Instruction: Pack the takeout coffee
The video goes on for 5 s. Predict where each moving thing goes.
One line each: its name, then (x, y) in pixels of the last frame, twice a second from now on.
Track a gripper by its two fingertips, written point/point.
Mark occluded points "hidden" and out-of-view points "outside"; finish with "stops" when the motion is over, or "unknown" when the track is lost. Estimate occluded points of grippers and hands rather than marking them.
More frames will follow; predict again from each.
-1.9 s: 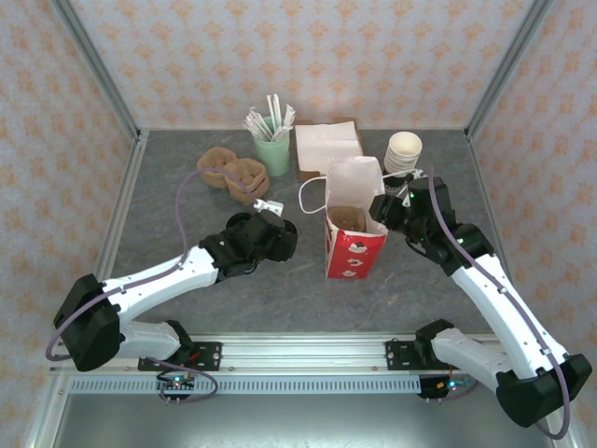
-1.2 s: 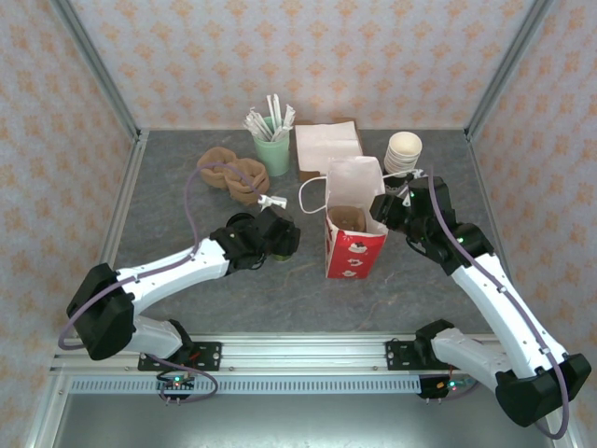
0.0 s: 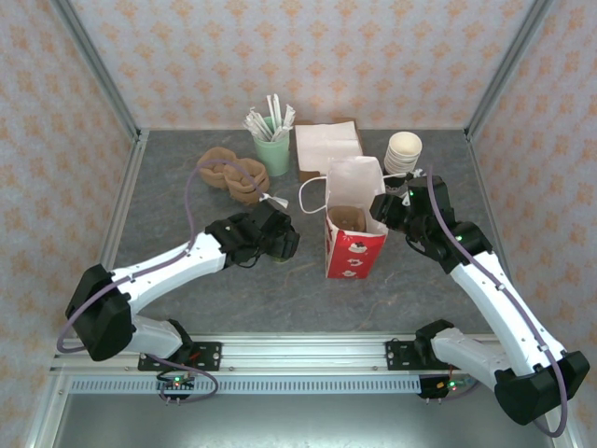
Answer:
red and white paper bag: (355, 217) (355, 217) (355, 217) (355, 217) (355, 217) (352, 217) (344, 216) (311, 209) (316, 203) (317, 206) (312, 213)
green coffee cup with black lid: (281, 240) (281, 240) (284, 238) (284, 237) (284, 235) (281, 222) (273, 194) (267, 175) (267, 170) (269, 170) (285, 166)
brown pulp cup carrier: (347, 233) (347, 233) (347, 233) (347, 233) (347, 233) (345, 233) (341, 231) (298, 224) (309, 218) (310, 221) (307, 227)
robot's left gripper: (262, 230)/(291, 239) (265, 232)/(291, 241) (269, 230)/(292, 238) (273, 229)/(293, 236) (271, 226)/(290, 232) (268, 216)/(288, 222) (249, 189)/(272, 194) (242, 170)/(266, 175) (241, 165)/(266, 171) (242, 167)/(266, 173) (258, 164)/(282, 170)
robot's right gripper: (377, 203)/(393, 209) (377, 203)/(393, 209) (377, 204)/(393, 209) (377, 203)/(393, 209) (376, 203)/(392, 209) (375, 202)/(390, 208) (367, 199)/(371, 202) (342, 198)/(343, 199) (345, 197)/(346, 197) (346, 199)/(347, 199) (338, 196)/(350, 205)

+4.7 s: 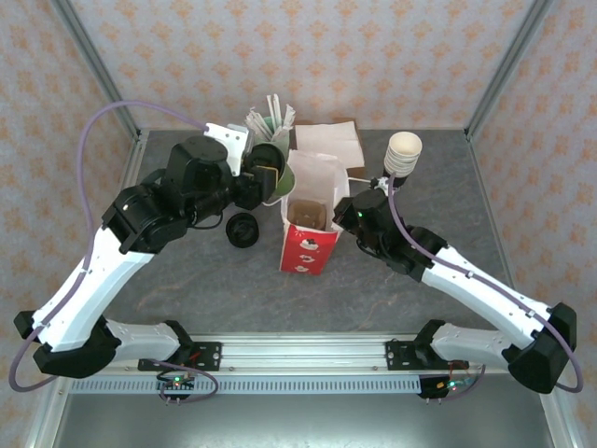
red and white paper bag: (312, 211) (311, 215) (310, 218) (310, 218) (309, 218) (309, 218) (294, 232) (287, 238) stops
green coffee cup with black lid: (271, 170) (294, 163) (312, 158) (309, 164) (301, 192) (303, 200) (297, 209) (290, 217) stops
brown pulp cup carrier: (305, 226) (308, 228) (310, 231) (310, 231) (310, 231) (310, 231) (294, 242) (285, 249) stops
robot's left gripper: (247, 165)/(271, 171) (268, 160)/(292, 166) (298, 150)/(321, 157) (289, 153)/(313, 158) (285, 184)/(307, 186) (289, 192)/(311, 194) (282, 195)/(304, 198) (271, 209)/(292, 214) (275, 208)/(295, 215) (283, 207)/(302, 214) (281, 203)/(300, 211)
robot's right gripper: (341, 204)/(342, 204) (341, 187)/(357, 197) (366, 144)/(379, 155) (347, 122)/(358, 134) (333, 148)/(345, 157) (318, 154)/(331, 162) (311, 177)/(323, 183) (311, 185)/(324, 191) (307, 175)/(319, 178) (306, 181)/(317, 180) (309, 183)/(317, 181)

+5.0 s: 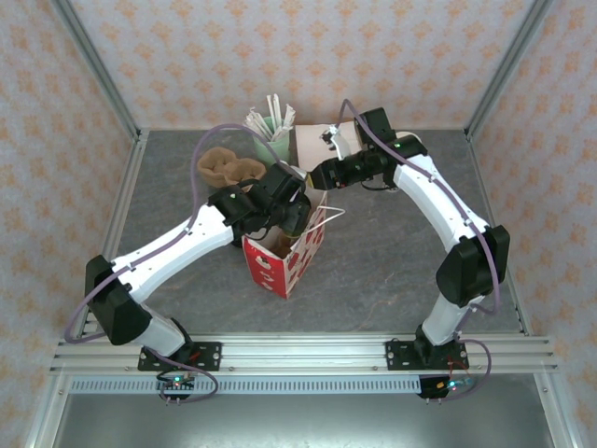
robot's left gripper: (281, 203)/(300, 211) (283, 205)/(302, 213) (285, 210)/(304, 218) (285, 211)/(303, 219) (287, 212)/(305, 220) (284, 221)/(302, 229) (287, 218)/(304, 226) (289, 217)/(307, 224) stops

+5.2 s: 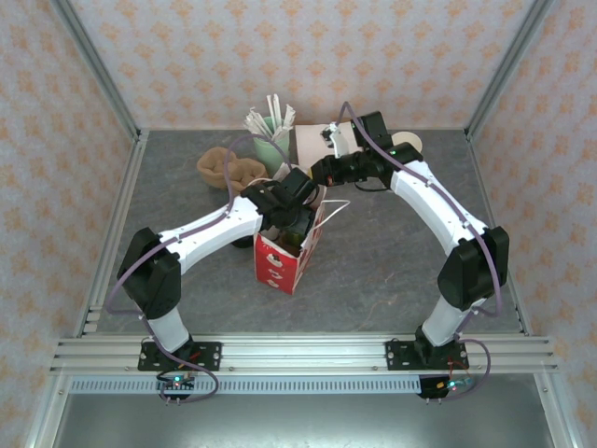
robot's left gripper: (287, 214)/(309, 222) (285, 213)/(310, 222) (285, 212)/(311, 221) (289, 214)/(316, 223) (289, 211)/(316, 219) (292, 214)/(321, 222) (295, 195)/(325, 202) (307, 175)/(339, 182) (265, 121)/(300, 118) (225, 106)/(259, 96) (231, 76)/(264, 68)
robot's right gripper: (308, 178)/(309, 177) (308, 177)/(309, 177) (307, 175)/(308, 175) (309, 174)/(310, 174) (309, 170)/(310, 170) (312, 171)/(313, 171) (314, 178)/(314, 178) (313, 175)/(314, 175) (313, 174)/(314, 174) (311, 171)/(316, 171) (307, 142)/(318, 141)

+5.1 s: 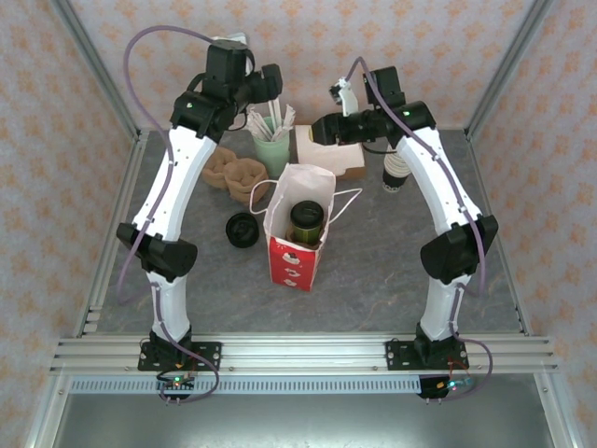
white paper-wrapped straw: (274, 140) (274, 140) (274, 140) (274, 140) (274, 140) (274, 140) (274, 140) (274, 140) (274, 137) (270, 125) (265, 110)
robot's left gripper: (237, 80)/(270, 74) (237, 95)/(266, 91) (247, 102)/(268, 100) (261, 133)/(276, 135) (265, 127)/(279, 130) (268, 131)/(280, 135) (268, 130)/(279, 134) (269, 131)/(275, 132) (270, 125)/(271, 126) (263, 111)/(263, 112) (247, 86)/(247, 86)
robot's right gripper: (309, 136)/(320, 135) (320, 129)/(332, 130) (327, 106)/(339, 110) (338, 147)/(350, 152) (344, 145)/(357, 150) (341, 148)/(355, 152) (341, 148)/(355, 152) (340, 148)/(354, 152) (340, 148)/(354, 151) (340, 148)/(354, 151) (344, 145)/(358, 148)

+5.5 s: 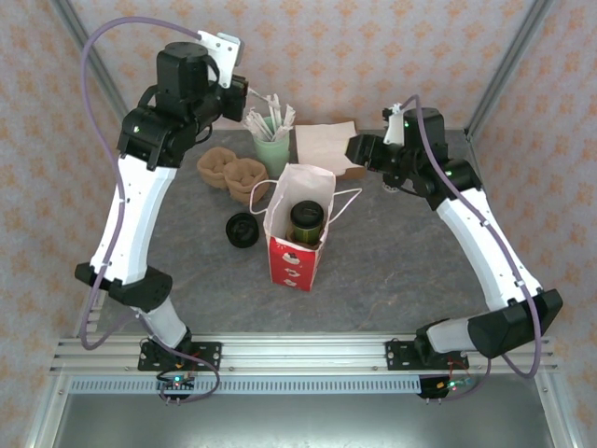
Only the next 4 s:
white paper-wrapped straw: (260, 96) (266, 113) (273, 152) (285, 196) (287, 223) (288, 232) hidden hidden hidden
robot's left gripper: (236, 78)/(237, 78) (231, 98)/(232, 98) (239, 136)/(239, 137) (257, 174)/(258, 175) (276, 201)/(277, 201) (284, 214)/(288, 219) (262, 194)/(277, 213) (240, 185)/(268, 215) (237, 187)/(268, 220)
robot's right gripper: (348, 147)/(363, 150) (357, 149)/(373, 153) (368, 165)/(383, 169) (368, 167)/(384, 172) (344, 150)/(360, 153) (325, 144)/(342, 144) (321, 135)/(339, 135) (323, 142)/(344, 141) (321, 150)/(342, 149)

